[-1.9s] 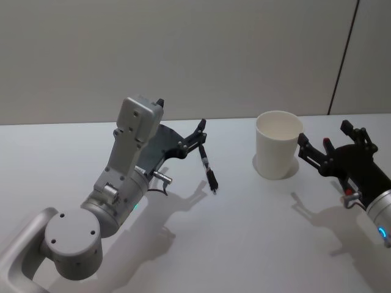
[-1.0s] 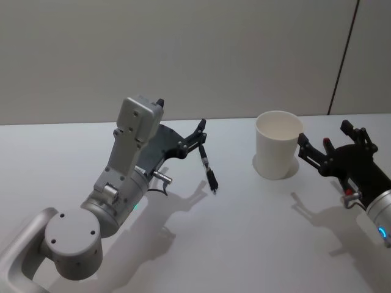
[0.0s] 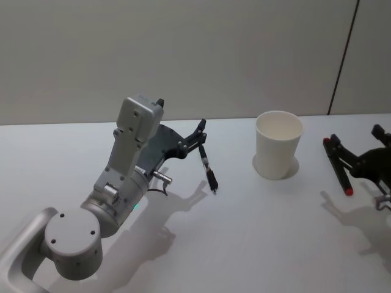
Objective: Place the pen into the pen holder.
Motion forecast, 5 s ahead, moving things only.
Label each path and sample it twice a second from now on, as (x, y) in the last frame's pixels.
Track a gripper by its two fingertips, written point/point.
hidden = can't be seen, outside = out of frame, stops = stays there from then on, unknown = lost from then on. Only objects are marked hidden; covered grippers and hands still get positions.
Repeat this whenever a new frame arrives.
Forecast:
robot's right gripper: (334, 137)/(375, 127) (355, 145)/outside (354, 144)/outside (346, 138)/(385, 135) (337, 141)/(375, 138) (327, 149)/(365, 145) (317, 153)/(355, 148) (318, 159)/(355, 156) (317, 161)/(352, 158) (320, 161)/(346, 159) (321, 161)/(344, 159)

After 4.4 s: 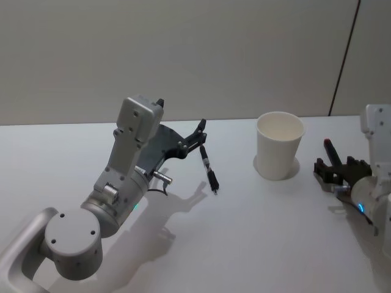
black marker with red ends: (338, 167) (338, 167) (338, 167) (338, 167) (338, 167) (338, 167) (338, 167) (336, 162) (335, 136) (330, 102) (315, 81)
robot's right gripper: (320, 161)/(346, 159) (321, 161)/(344, 159) (324, 161)/(343, 160) (326, 160)/(342, 160) (328, 160)/(340, 160) (329, 160)/(338, 160) (330, 160)/(338, 160) (330, 157)/(337, 156) (330, 131)/(337, 130) (325, 97)/(333, 96) (310, 67)/(318, 65)

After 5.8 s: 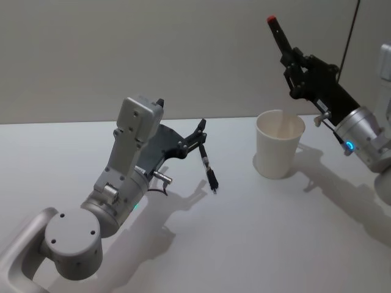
black marker with red ends: (289, 54) (276, 57) (269, 78) (264, 104) (262, 122) (265, 131) (268, 139) (269, 142) stops
white cup pen holder: (278, 144) (278, 144) (275, 143) (272, 141) (270, 140) (271, 142) stops
robot's right gripper: (284, 55)/(291, 51) (272, 58)/(279, 54) (265, 64)/(271, 60) (263, 70)/(269, 66) (256, 75)/(273, 64) (250, 81)/(280, 61) (252, 80)/(282, 61) (281, 71)/(317, 53) (304, 68)/(343, 50) (303, 89)/(342, 73) (301, 117)/(341, 103)

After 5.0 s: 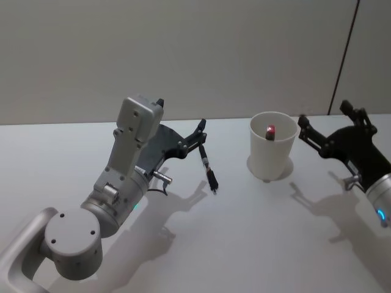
robot's left gripper: (162, 103)/(201, 123) (162, 103)/(201, 123) (162, 103)/(201, 123) (164, 108)/(202, 129) (159, 122)/(196, 143) (159, 133)/(196, 152) (156, 139)/(194, 155) (155, 146)/(193, 161) (173, 150)/(210, 169) (184, 154)/(220, 172) (188, 153)/(223, 168)
robot's right gripper: (301, 117)/(341, 103) (301, 135)/(342, 122) stops

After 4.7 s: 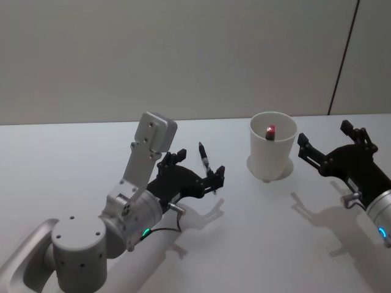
robot's left gripper: (185, 154)/(221, 171) (189, 153)/(224, 167) (192, 152)/(227, 163) (192, 152)/(227, 162) (188, 155)/(223, 165) (186, 158)/(221, 166) (189, 159)/(224, 166) (185, 161)/(220, 168) (184, 161)/(219, 170) (188, 161)/(217, 170) (190, 162)/(216, 170)

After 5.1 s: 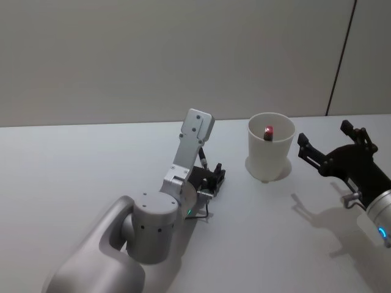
black and silver pen: (206, 168) (206, 168) (208, 168) (208, 167) (197, 153) (186, 139) (175, 112) (170, 83) (188, 76) (222, 88) (244, 98)
robot's left gripper: (190, 162)/(215, 170) (199, 165)/(215, 170) (203, 167)/(213, 170) (204, 167)/(211, 169) (192, 153)/(197, 155) (183, 139)/(189, 140) (170, 114)/(176, 115) (163, 85)/(169, 86) (181, 79)/(186, 81) (222, 94)/(227, 98) (244, 100)/(249, 104)

